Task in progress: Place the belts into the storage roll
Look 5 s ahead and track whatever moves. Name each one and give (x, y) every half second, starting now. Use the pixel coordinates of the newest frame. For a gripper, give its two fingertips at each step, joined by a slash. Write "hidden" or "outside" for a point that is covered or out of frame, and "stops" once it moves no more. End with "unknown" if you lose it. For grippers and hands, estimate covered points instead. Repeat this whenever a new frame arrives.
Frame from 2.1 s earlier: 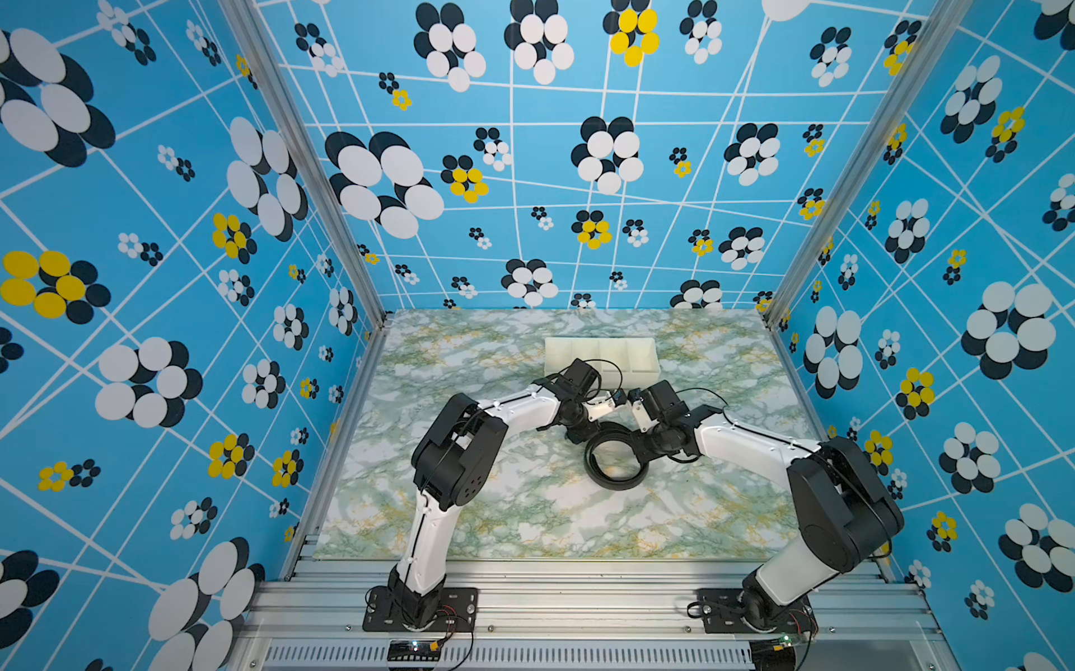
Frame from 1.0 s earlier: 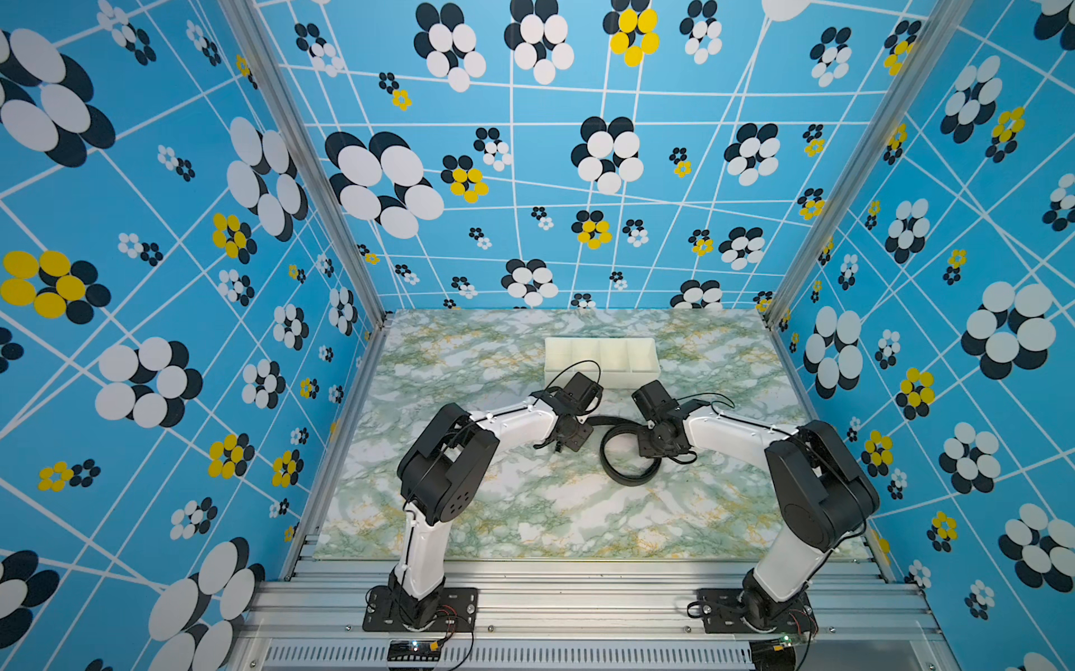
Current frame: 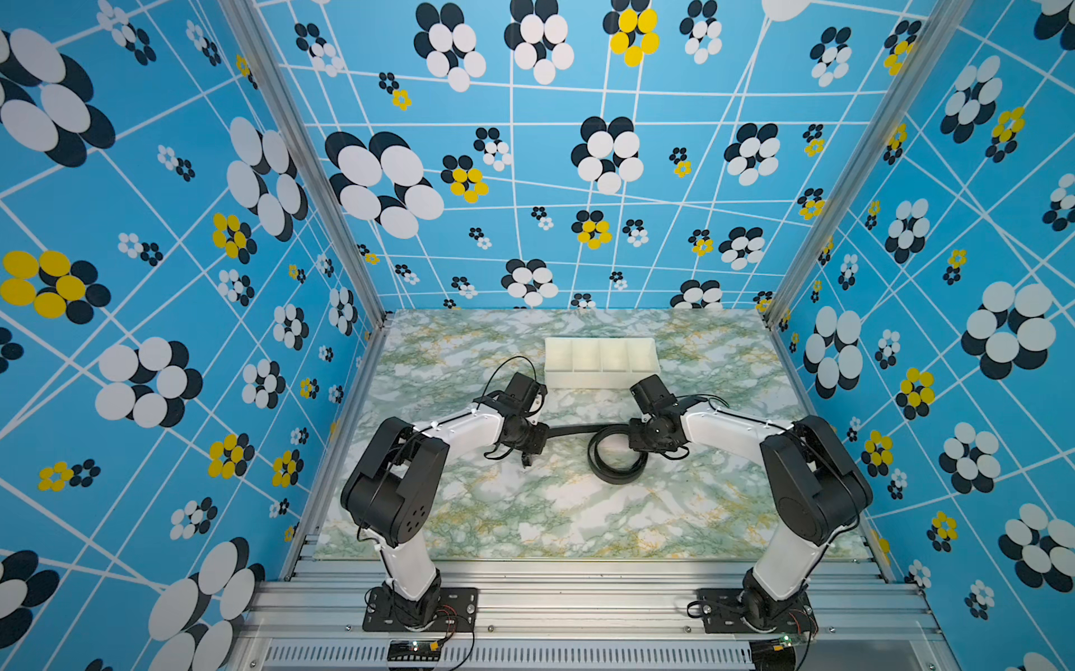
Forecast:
robot's left gripper: (533, 442)/(539, 444) (507, 440)/(514, 441) (523, 455)/(530, 457) (590, 486)/(607, 492) (583, 435)/(608, 441) (559, 429)/(584, 434) (566, 428)/(591, 432) (568, 428)/(586, 431) (568, 428)/(576, 429) stops
robot's right gripper: (638, 443)/(646, 444) (637, 440)/(646, 441) (646, 437)/(650, 438) (653, 435)/(657, 436) (649, 434)/(653, 435) (623, 429)/(627, 429) (620, 428)/(625, 429) (613, 430)/(617, 430) (605, 438)/(623, 441) (624, 442)/(648, 441) (601, 481)/(621, 466)

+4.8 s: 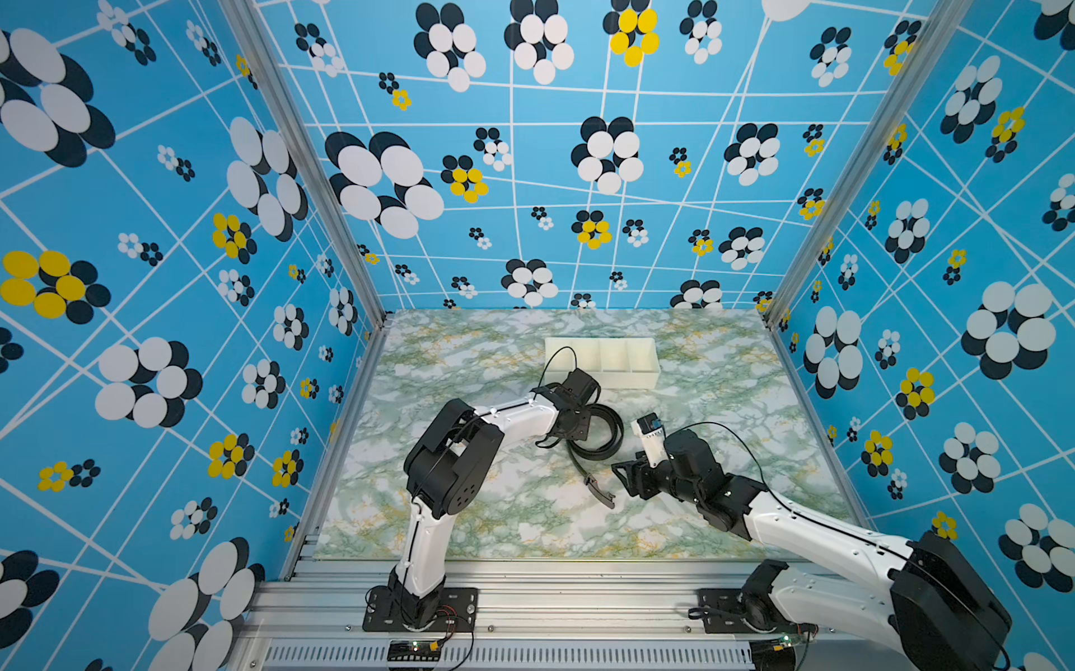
black coiled belt: (595, 441) (595, 441) (600, 438) (603, 436) (610, 437) (611, 434) (610, 429) (611, 431) (614, 433) (613, 434) (605, 436)
robot's right gripper: (613, 467)/(635, 456) (597, 498)/(617, 480) (587, 492)/(602, 477) (593, 486)/(597, 482) (607, 489)/(612, 486) (618, 499)/(623, 496) (627, 495)/(632, 493) (634, 499)/(640, 498) (636, 507)/(642, 506) (643, 506)/(649, 505) (651, 476)/(658, 475)

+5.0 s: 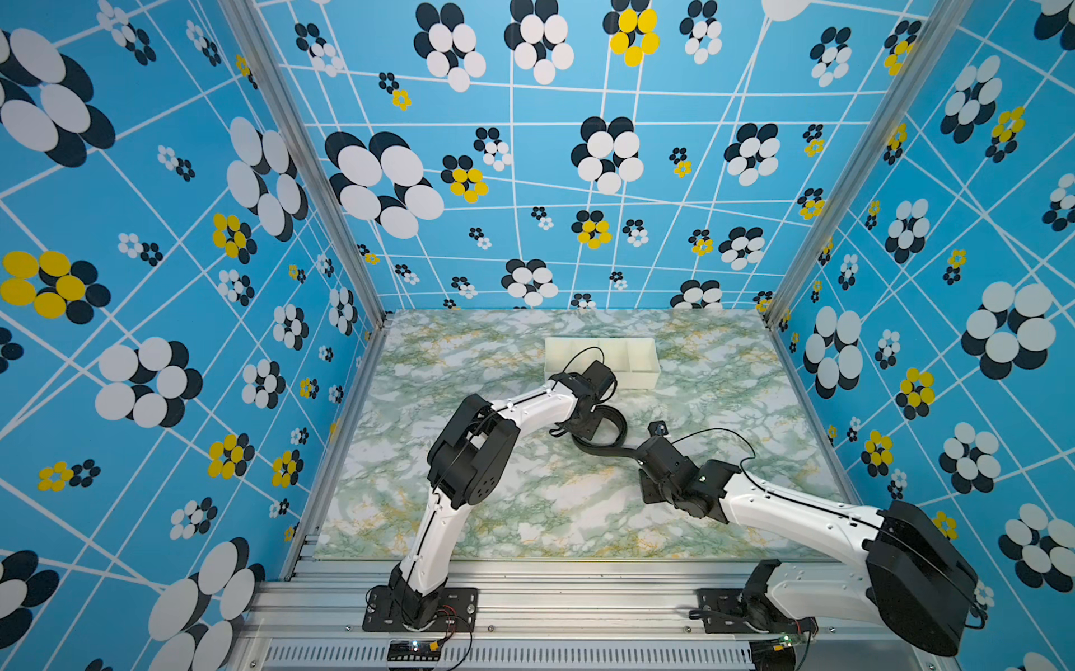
black coiled belt: (605, 436) (599, 436) (597, 434) (596, 431) (596, 436) (596, 443) (598, 446) (603, 453) stops
robot's left gripper: (575, 426)/(579, 429) (571, 431)/(576, 433) (568, 434)/(573, 436) (568, 434)/(573, 436) (568, 434)/(572, 436) (569, 434)/(574, 437) (572, 441)/(577, 444) (577, 450)/(582, 452) (579, 452)/(583, 455) (577, 455)/(589, 461) (558, 461)/(578, 470)
robot's right gripper: (651, 476)/(658, 475) (644, 454)/(652, 453) (644, 445)/(664, 445) (642, 440)/(664, 439) (664, 413)/(705, 417) (643, 448)/(668, 463) (622, 453)/(641, 474) (618, 447)/(635, 464) (617, 444)/(633, 450) (619, 443)/(632, 444) (609, 442)/(621, 439)

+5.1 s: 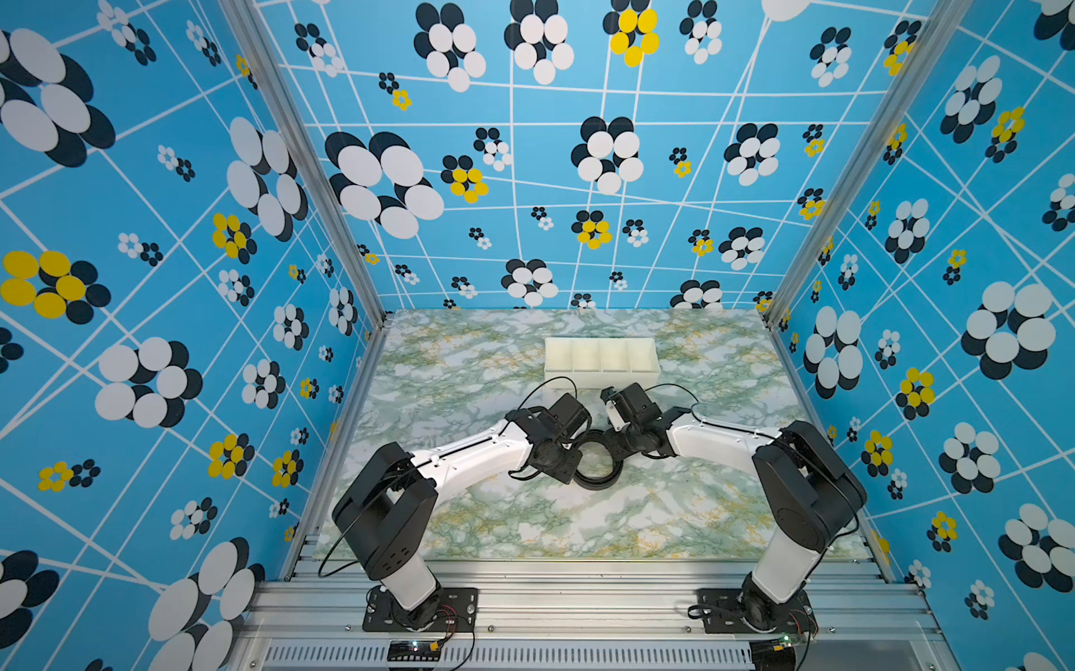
black coiled belt: (596, 458) (590, 475) (593, 488) (593, 482) (592, 484) (591, 485) (590, 480) (588, 470) (588, 467) (591, 468) (598, 473)
robot's left gripper: (552, 461)/(572, 470) (540, 444)/(558, 456) (558, 439)/(575, 455) (558, 442)/(575, 457) (551, 444)/(569, 458) (552, 446)/(571, 459) (550, 447)/(569, 460) (540, 443)/(559, 455) (543, 431)/(562, 443) stops
robot's right gripper: (606, 445)/(617, 440) (592, 459)/(600, 451) (593, 474)/(599, 464) (594, 457)/(605, 444) (598, 436)/(614, 424) (609, 495)/(634, 490) (614, 490)/(624, 488) (611, 457)/(615, 454) (603, 447)/(628, 436) (611, 483)/(635, 481) (621, 481)/(623, 480)

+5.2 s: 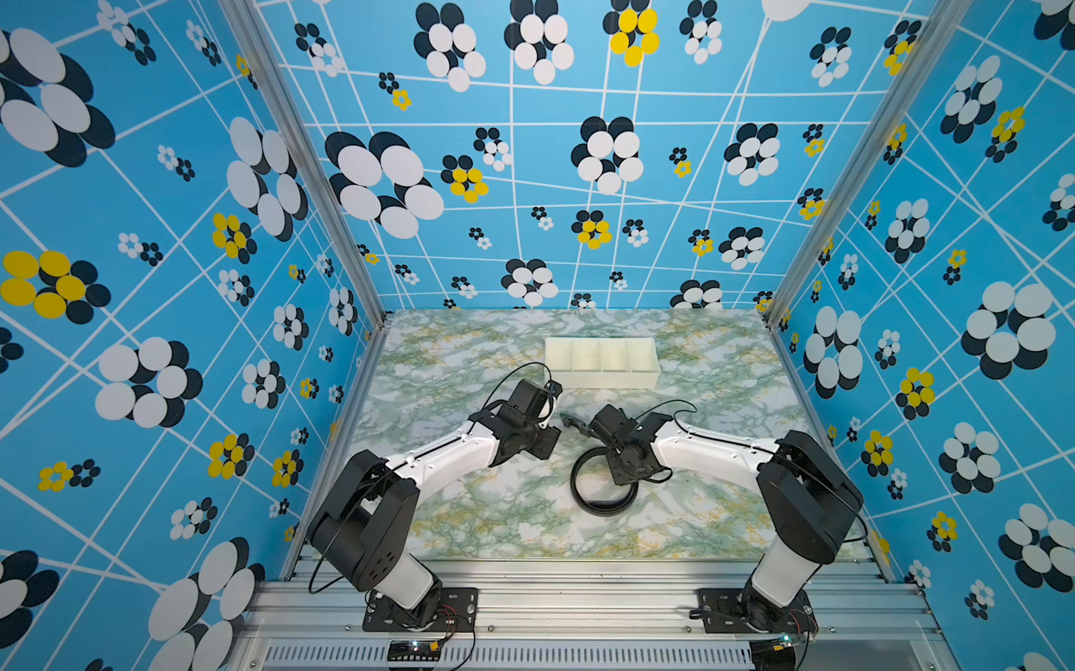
black coiled belt: (601, 475) (607, 463) (613, 451) (619, 441) (621, 439) (620, 438) (617, 444) (615, 444) (613, 438) (609, 427) (598, 371)
robot's left gripper: (536, 428)/(556, 439) (539, 390)/(561, 404) (575, 392)/(589, 413) (602, 409)/(610, 433) (612, 408)/(619, 429) (616, 408)/(621, 425) (617, 412)/(620, 423) (611, 418)/(613, 427) (612, 418)/(614, 428) (611, 409)/(615, 419) (595, 366)/(602, 376)
robot's right gripper: (629, 470)/(633, 469) (649, 424)/(653, 421) (648, 405)/(651, 402) (645, 404)/(649, 401) (645, 403)/(648, 400) (643, 404)/(647, 401) (640, 408)/(643, 405) (637, 409)/(640, 406) (636, 410)/(640, 405) (638, 405)/(661, 387) (663, 397)/(693, 385)

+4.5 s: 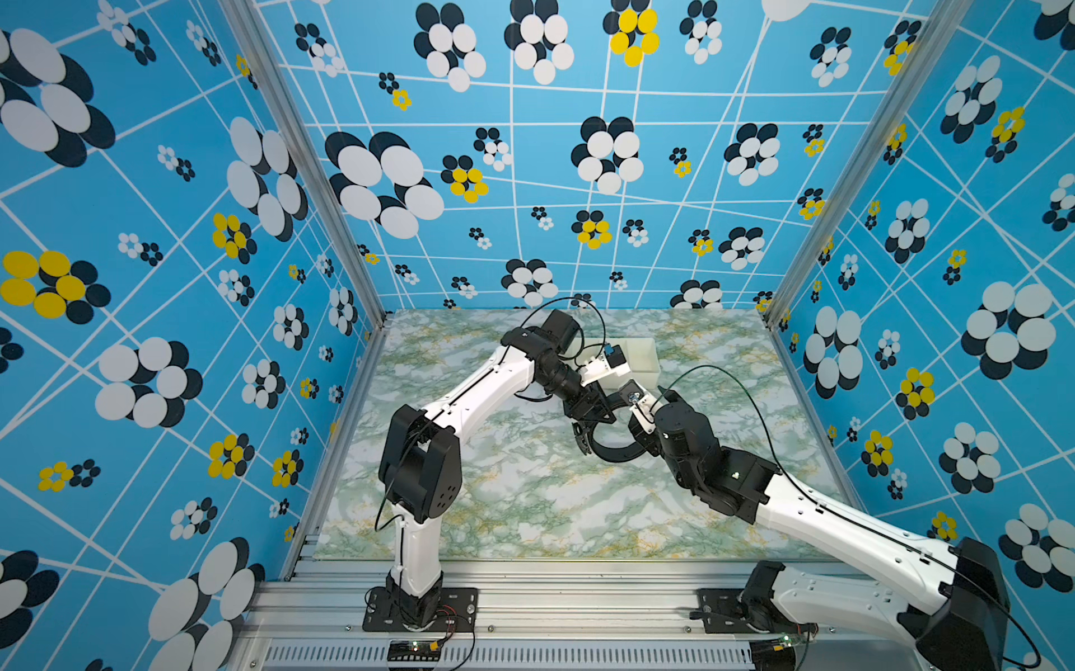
black coiled belt: (610, 431) (598, 375) (588, 335) (580, 322) (576, 331) (570, 332) stops
cream divided storage box: (601, 361) (601, 361) (601, 361) (601, 361) (600, 363) (595, 370) (590, 373) (590, 376) (593, 378) (597, 382) (602, 387)
robot's left gripper: (611, 410)/(614, 419) (597, 371)/(604, 381) (580, 305)/(591, 313) (575, 296)/(587, 301) (566, 312)/(578, 317) (558, 313)/(570, 318) (551, 309)/(564, 313) (549, 315)/(562, 318) (558, 308)/(571, 310) (555, 332)/(568, 334) (555, 343)/(568, 346)
robot's right gripper: (636, 406)/(660, 388) (662, 396)/(693, 383) (666, 413)/(698, 404) (672, 366)/(672, 366) (646, 371)/(647, 371) (630, 361)/(630, 361) (631, 375)/(631, 375) (615, 385)/(615, 385) (613, 386)/(613, 386) (612, 390)/(612, 390) (609, 398)/(609, 398)

